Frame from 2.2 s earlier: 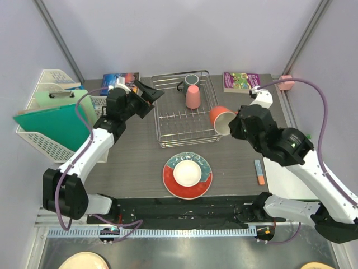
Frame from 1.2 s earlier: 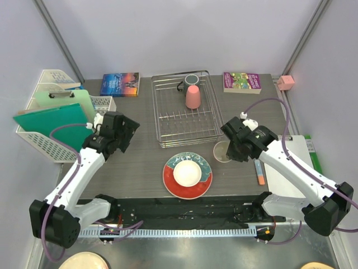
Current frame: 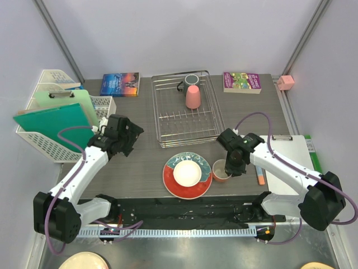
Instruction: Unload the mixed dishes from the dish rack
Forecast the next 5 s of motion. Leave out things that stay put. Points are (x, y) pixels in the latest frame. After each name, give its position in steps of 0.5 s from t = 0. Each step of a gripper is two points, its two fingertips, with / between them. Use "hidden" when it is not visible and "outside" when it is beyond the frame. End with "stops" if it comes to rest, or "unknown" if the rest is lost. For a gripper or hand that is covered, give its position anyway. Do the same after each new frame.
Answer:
robot's left gripper: (133, 147)/(142, 131) (134, 147)/(143, 131) (133, 136)/(144, 121) (134, 136)/(147, 122) (134, 139)/(148, 127) stops
robot's right gripper: (229, 175)/(232, 176) (225, 166)/(235, 169) (215, 123)/(228, 126) (183, 96)/(200, 94) (188, 89)/(205, 88) (183, 89)/(200, 88) (187, 89)/(204, 88) (189, 87)/(206, 87) (186, 88)/(203, 88) (187, 95)/(200, 95) (190, 91)/(203, 92)

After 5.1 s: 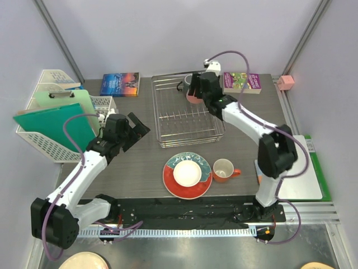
pink cup: (195, 94) (184, 109) (171, 117) (166, 120) (158, 119) (138, 127) (130, 152) (144, 156) stops
robot's left gripper: (134, 141)/(148, 129) (147, 134)/(155, 125) (155, 124)/(160, 119) (156, 120)/(159, 118) (159, 120)/(159, 120) (132, 122)/(132, 121) (137, 149)/(138, 149) (152, 155)/(153, 155) (148, 153)/(156, 152) (130, 130)/(152, 126) (133, 127)/(154, 123)
robot's right gripper: (191, 87)/(205, 88) (187, 99)/(194, 103) (175, 109)/(179, 113) (169, 114)/(174, 119) (166, 114)/(171, 119) (198, 107)/(216, 112) (209, 121)/(229, 125) (209, 125)/(229, 128) (208, 126)/(228, 129) (207, 121)/(227, 125) (197, 83)/(215, 89)

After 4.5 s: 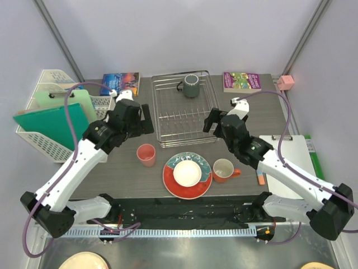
dark green mug: (190, 86) (190, 86) (190, 86) (190, 86) (190, 86) (190, 86) (191, 86) (191, 82) (187, 78) stops
wire dish rack: (187, 109) (187, 109) (187, 109) (187, 109) (187, 109) (187, 109) (189, 110) (187, 105) (186, 100) (188, 99) (189, 99)
robot's left gripper: (129, 129)/(151, 125) (134, 126)/(155, 122) (153, 97)/(173, 96) (160, 82)/(178, 81) (153, 91)/(171, 88) (145, 105)/(163, 100) (148, 113)/(163, 109) (160, 109)/(160, 109) (160, 107)/(160, 107) (159, 113)/(171, 109) (153, 95)/(169, 91)
robot's right gripper: (207, 120)/(226, 124) (197, 81)/(214, 87) (201, 75)/(216, 81) (207, 77)/(223, 83) (213, 99)/(228, 105) (218, 104)/(227, 108) (220, 105)/(224, 107) (220, 101)/(220, 101) (218, 94)/(219, 94) (218, 92)/(223, 93) (215, 89)/(230, 94)

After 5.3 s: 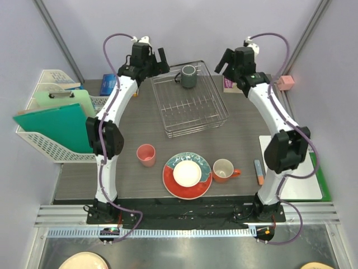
robot's left gripper: (151, 73)/(168, 68) (158, 77)/(172, 73) (167, 72)/(180, 72) (166, 76)/(179, 76) (168, 78)/(181, 79) (173, 73)/(182, 75) (179, 74)/(184, 75) (185, 78)/(186, 79) (180, 83)/(185, 83) (174, 71)/(179, 71) (168, 73)/(177, 72)
robot's right gripper: (217, 68)/(233, 76) (201, 71)/(215, 76) (193, 76)/(205, 80) (189, 70)/(200, 74) (187, 68)/(198, 71) (186, 68)/(198, 72) (186, 70)/(197, 74) (186, 72)/(196, 77) (191, 70)/(202, 76) (191, 73)/(203, 78) (191, 68)/(204, 73)

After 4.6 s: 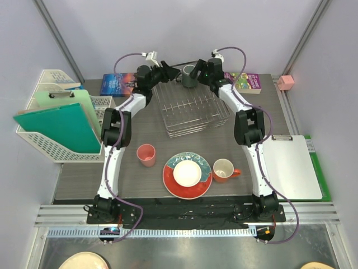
dark green mug: (189, 76) (189, 76) (189, 76) (189, 76) (189, 76) (189, 76) (181, 78) (177, 78) (173, 78) (168, 79) (166, 79)
robot's left gripper: (173, 71)/(179, 70) (166, 67)/(176, 66) (151, 79)/(166, 74) (141, 84)/(154, 74) (145, 102)/(160, 93) (151, 107)/(165, 99) (155, 106)/(162, 102) (155, 108)/(158, 107) (159, 110)/(161, 109) (162, 113)/(165, 111) (166, 113)/(169, 111)
robot's right gripper: (190, 75)/(202, 80) (193, 62)/(206, 67) (203, 71)/(218, 77) (221, 74)/(238, 82) (224, 113)/(241, 120) (218, 118)/(233, 125) (222, 116)/(226, 118) (224, 112)/(227, 114) (229, 103)/(232, 104) (228, 94)/(231, 94) (227, 89)/(229, 90)

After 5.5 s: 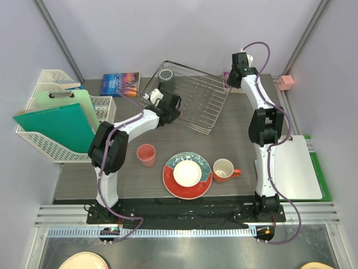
wire dish rack: (185, 98) (188, 100) (178, 94) (180, 99) (180, 99) (180, 99) (180, 99) (180, 99) (183, 96) (187, 91) (188, 90)
robot's left gripper: (175, 117)/(178, 114) (176, 121)/(184, 116) (180, 115)/(193, 110) (184, 111)/(192, 108) (173, 101)/(191, 96) (148, 94)/(167, 89) (143, 102)/(162, 97) (143, 107)/(161, 102) (142, 107)/(160, 101) (141, 107)/(159, 101) (141, 98)/(160, 92)
robot's right gripper: (228, 85)/(230, 86) (222, 83)/(234, 88) (211, 76)/(226, 82) (210, 86)/(224, 91) (213, 83)/(228, 89) (223, 101)/(237, 108) (213, 108)/(227, 115) (216, 111)/(216, 112) (224, 103)/(224, 103) (227, 94)/(228, 94) (222, 89)/(236, 92)

